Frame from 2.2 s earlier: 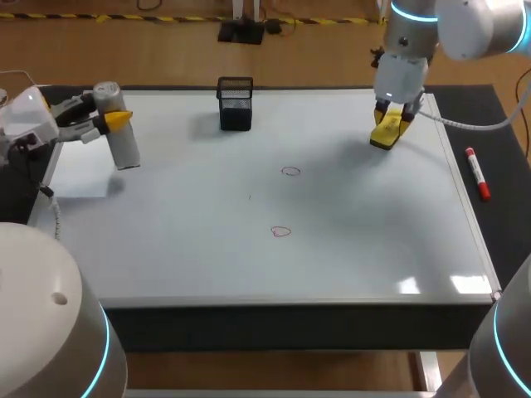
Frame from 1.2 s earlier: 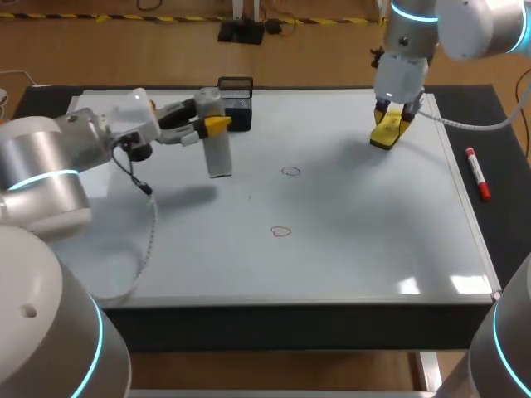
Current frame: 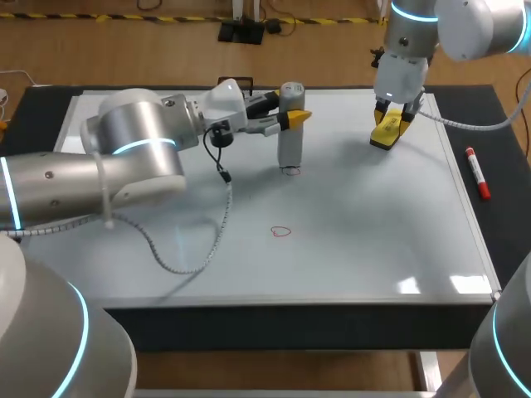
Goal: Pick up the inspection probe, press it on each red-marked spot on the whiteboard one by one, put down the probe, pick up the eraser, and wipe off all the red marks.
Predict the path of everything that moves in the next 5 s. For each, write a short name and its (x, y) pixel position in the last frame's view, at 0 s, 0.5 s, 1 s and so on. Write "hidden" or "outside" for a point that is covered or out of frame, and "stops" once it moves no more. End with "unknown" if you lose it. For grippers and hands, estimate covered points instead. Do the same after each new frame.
grey cylindrical inspection probe: (290, 126) (292, 131) (294, 134) (293, 135) (292, 135) (287, 134) (268, 129) (219, 130) (163, 133) (147, 140) (146, 140)
yellow whiteboard eraser: (388, 129) (388, 129) (388, 129) (388, 129) (388, 129) (388, 129) (388, 129) (388, 129) (388, 129) (388, 129) (366, 132)
robot's left gripper: (297, 103) (300, 107) (301, 112) (299, 114) (298, 115) (297, 114) (275, 106) (224, 107) (165, 109) (147, 116) (146, 116)
robot's right gripper: (392, 126) (392, 126) (392, 126) (392, 126) (392, 126) (392, 126) (392, 126) (392, 126) (392, 126) (392, 126) (377, 127)

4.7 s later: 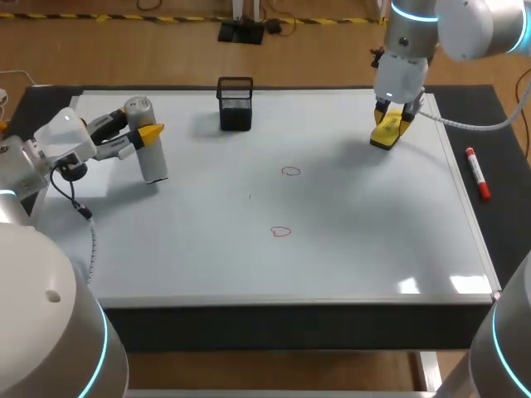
yellow whiteboard eraser: (388, 129) (352, 133) (309, 145) (281, 158) (274, 164) (278, 164) (292, 163) (310, 160) (328, 147) (346, 134) (361, 123)
robot's right gripper: (392, 126) (354, 131) (308, 141) (280, 155) (274, 159) (278, 161) (295, 160) (309, 159) (323, 143) (357, 122) (363, 121)

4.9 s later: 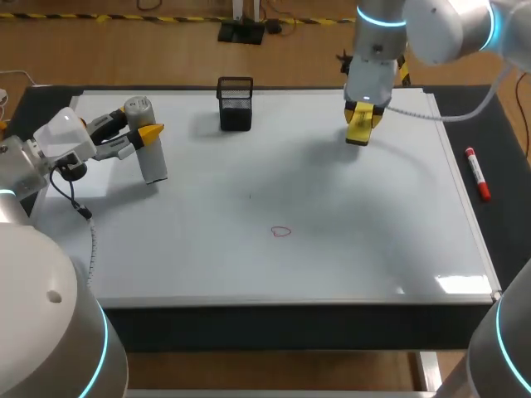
grey cylindrical inspection probe: (146, 140) (147, 140) (157, 144) (190, 160) (233, 187) (268, 195) (282, 195) (285, 196) (286, 197) (287, 198) (264, 185)
robot's left gripper: (146, 117) (146, 117) (158, 118) (196, 137) (242, 167) (278, 174) (290, 173) (294, 176) (296, 180) (297, 180) (300, 176)

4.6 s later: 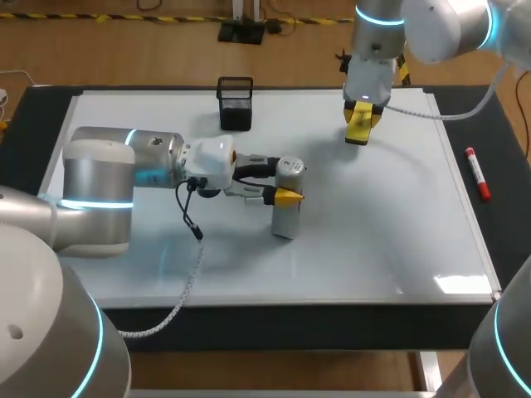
grey cylindrical inspection probe: (287, 198) (258, 182) (230, 166) (186, 154) (155, 153) (142, 155) stops
yellow whiteboard eraser: (360, 123) (360, 123) (360, 123) (360, 123) (360, 123) (360, 123) (347, 130) (319, 149) (295, 173) (279, 198) (262, 223)
robot's left gripper: (298, 180) (297, 171) (249, 144) (190, 132) (148, 130) (143, 132) stops
robot's right gripper: (362, 121) (362, 121) (362, 121) (362, 121) (362, 121) (362, 121) (352, 129) (320, 143) (290, 170) (269, 200) (259, 223)

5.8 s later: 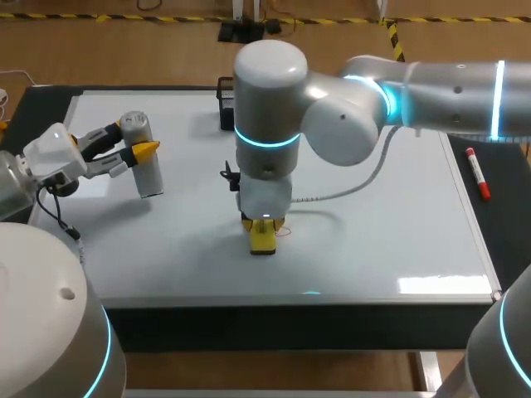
yellow whiteboard eraser: (263, 230) (286, 229) (299, 227) (307, 206) (316, 197) (319, 192) (322, 166) (319, 148) (317, 141) stops
robot's right gripper: (263, 227) (287, 226) (303, 223) (307, 203) (317, 193) (319, 189) (324, 160) (318, 144) (316, 133) stops

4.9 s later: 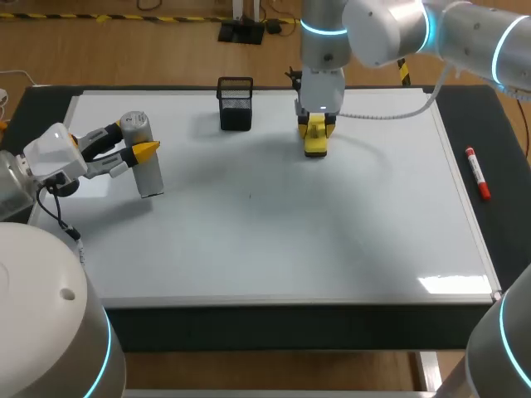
grey cylindrical inspection probe: (142, 155) (142, 155) (142, 155) (142, 155) (142, 155) (142, 155) (142, 155) (142, 155) (144, 142) (149, 90) (175, 61)
robot's left gripper: (143, 132) (143, 132) (143, 132) (143, 132) (143, 132) (143, 132) (143, 132) (143, 132) (144, 118) (150, 64) (177, 31)
robot's right gripper: (317, 133) (318, 131) (333, 124) (352, 107) (378, 89) (397, 72) (400, 70) stops

